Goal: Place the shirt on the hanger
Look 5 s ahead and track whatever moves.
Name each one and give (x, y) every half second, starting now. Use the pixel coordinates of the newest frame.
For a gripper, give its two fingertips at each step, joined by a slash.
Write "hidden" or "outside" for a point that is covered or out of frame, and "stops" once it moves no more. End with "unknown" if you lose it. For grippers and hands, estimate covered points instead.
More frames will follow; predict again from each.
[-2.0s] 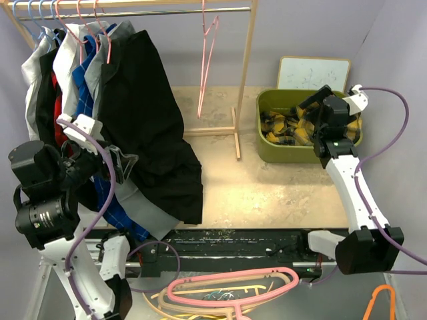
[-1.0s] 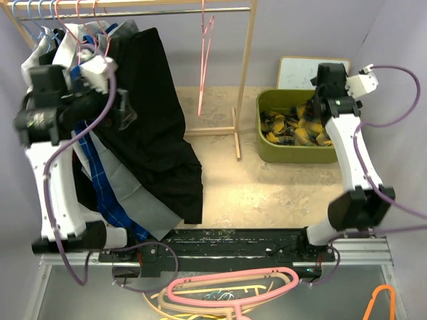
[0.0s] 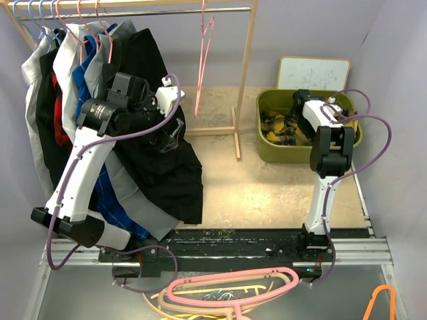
yellow plaid shirt: (307, 127) (302, 131) (302, 109) (282, 122) (249, 171) (246, 164) (242, 171) (242, 171) (241, 170) (241, 167) (242, 165)
robot's left gripper: (159, 127)/(176, 145) (162, 131)/(178, 149) (166, 136)/(178, 157) (175, 134)/(184, 156) (175, 149)/(180, 174) (167, 147)/(176, 172) (190, 142)/(185, 166) (195, 151)/(187, 175) (183, 163)/(177, 188) (194, 152)/(188, 175) (225, 168)/(212, 186)
robot's right gripper: (311, 135)/(323, 147) (310, 122)/(310, 122) (299, 79)/(299, 79) (315, 76)/(315, 76) (245, 111)/(245, 111) (242, 104)/(254, 102) (258, 146)/(281, 128) (259, 206)/(260, 180) (248, 217)/(245, 198) (258, 169)/(258, 169) (271, 163)/(271, 163)

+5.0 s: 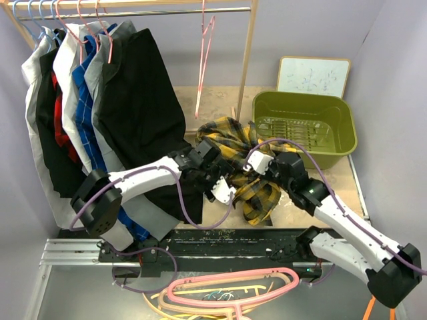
yellow plaid shirt: (242, 165) (242, 164) (242, 160) (241, 156) (224, 145) (215, 161) (217, 164) (218, 160) stops
pink wire hanger: (204, 57) (206, 56) (196, 50) (207, 53) (203, 49) (209, 49) (209, 49) (206, 49) (211, 54) (210, 54) (210, 49)
green plastic basket: (304, 129) (304, 129) (304, 129) (304, 129) (304, 129) (304, 129) (308, 127) (314, 123) stops
robot's left gripper: (226, 168)/(213, 186) (221, 173)/(221, 173) (200, 138)/(200, 138) (182, 133)/(182, 133) (139, 81)/(139, 81) (175, 142)/(175, 142) (167, 128)/(167, 128) (166, 120)/(179, 138) (160, 154)/(164, 177) (148, 133)/(162, 156) (145, 125)/(164, 144)
robot's right gripper: (271, 163)/(271, 163) (273, 163)/(273, 163) (263, 157)/(263, 157) (256, 123)/(256, 123) (240, 84)/(240, 84) (218, 161)/(218, 161) (229, 134)/(235, 133) (236, 117)/(255, 108) (240, 123)/(259, 117) (228, 60)/(250, 61) (222, 79)/(225, 79)

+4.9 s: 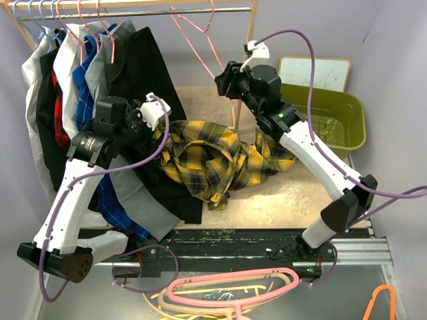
yellow plaid shirt: (218, 160) (218, 160) (218, 160) (219, 162) (219, 162) (216, 156) (214, 156) (210, 155) (206, 150) (204, 147) (205, 142)
pink wire hanger: (207, 50) (219, 43) (227, 54) (251, 115) (261, 155) (248, 168) (235, 147) (226, 132) (212, 120) (203, 112) (208, 111)
robot's left gripper: (145, 125)/(163, 145) (146, 124)/(165, 142) (161, 127)/(178, 145) (177, 134)/(189, 153) (185, 138)/(185, 138) (180, 118)/(180, 118) (184, 123)/(184, 123) (187, 118)/(187, 118) (186, 112)/(186, 112) (188, 111)/(188, 111) (183, 108)/(195, 131)
robot's right gripper: (218, 78)/(229, 77) (224, 76)/(224, 76) (242, 92)/(242, 92) (269, 151)/(269, 151) (280, 187)/(280, 187) (271, 200)/(271, 200) (255, 175)/(255, 175) (249, 161)/(249, 161) (235, 148)/(235, 148) (224, 136)/(224, 136) (227, 134)/(227, 134)

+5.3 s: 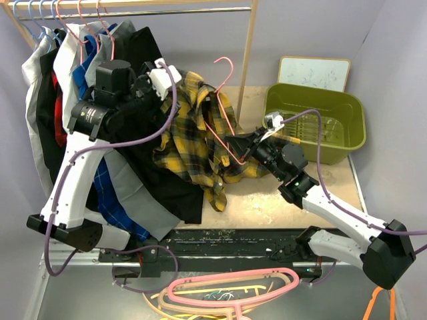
yellow plaid shirt: (206, 140) (206, 146) (207, 150) (206, 149) (204, 142) (203, 140) (202, 142) (202, 145) (205, 144) (205, 142) (208, 137)
pink wire hanger: (211, 111) (204, 122) (200, 128) (204, 120) (210, 101) (208, 98) (205, 103) (200, 113) (200, 113) (202, 108) (200, 102)
robot's left gripper: (161, 89)/(178, 113) (184, 92)/(182, 122) (191, 104)/(187, 124) (193, 116)/(193, 116) (194, 85)/(194, 86) (193, 90)/(193, 90) (191, 93)/(191, 93) (185, 107)/(185, 107) (180, 96)/(180, 96) (185, 92)/(185, 93) (183, 86)/(183, 86)
robot's right gripper: (226, 137)/(226, 137) (223, 144)/(223, 144) (221, 149)/(221, 149) (218, 155)/(230, 139) (259, 164)/(273, 146) (235, 156)/(247, 147) (234, 146)/(234, 146) (265, 124)/(265, 124) (266, 124)/(266, 124) (268, 130)/(268, 130) (264, 119)/(264, 119)

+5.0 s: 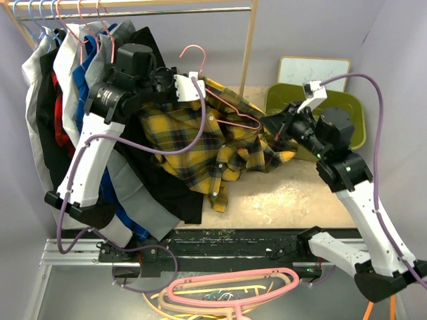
yellow plaid shirt: (208, 137) (205, 127) (202, 116) (200, 103) (196, 91) (191, 99) (193, 108) (193, 109) (190, 111) (187, 115) (185, 119)
pink wire hanger: (200, 101) (198, 89) (195, 73) (188, 58) (178, 46) (178, 45) (183, 50) (182, 53) (178, 56) (177, 60) (176, 65)
robot's left gripper: (183, 86)/(183, 86) (180, 88)/(180, 88) (179, 77)/(180, 77) (165, 46)/(165, 46) (148, 37)/(148, 37) (141, 30)/(142, 30) (157, 39)/(157, 40) (153, 42)/(153, 42) (149, 44)/(149, 44) (149, 46)/(150, 47) (152, 45)/(153, 45)
robot's right gripper: (262, 118)/(262, 118) (199, 108)/(199, 108) (186, 84)/(186, 84) (211, 76)/(211, 76) (195, 29)/(195, 29) (178, 48)/(176, 47) (223, 129)/(234, 110) (236, 145)/(257, 140) (233, 142)/(252, 140) (229, 154)/(229, 154) (189, 185)/(190, 184)

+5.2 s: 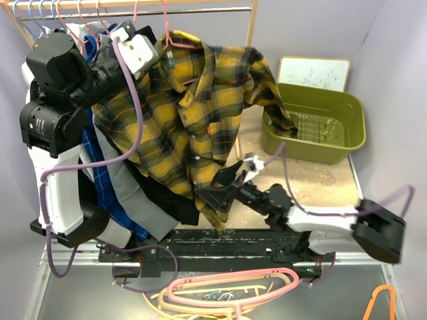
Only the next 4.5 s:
yellow plaid shirt: (184, 121) (193, 161) (196, 174) (196, 175) (197, 175) (197, 175) (204, 166) (213, 144) (222, 127) (221, 118)
pink wire hanger: (175, 67) (184, 123) (185, 140) (183, 144) (183, 144) (182, 145) (199, 127) (221, 93) (231, 65) (226, 53)
robot's left gripper: (157, 57)/(157, 57) (177, 119)/(177, 120) (176, 131)/(176, 131) (174, 135)/(174, 136) (172, 137)/(172, 137) (172, 137)/(172, 137) (163, 94)/(168, 129) (63, 52)/(100, 79) outside/(53, 51) outside/(34, 46)
robot's right gripper: (197, 189)/(205, 174) (230, 181)/(244, 148) (229, 192)/(238, 165) (235, 184)/(245, 157) (230, 166)/(239, 144) (232, 160)/(232, 160) (239, 157)/(239, 157) (259, 133)/(259, 133) (260, 101)/(260, 101) (250, 86)/(250, 86)

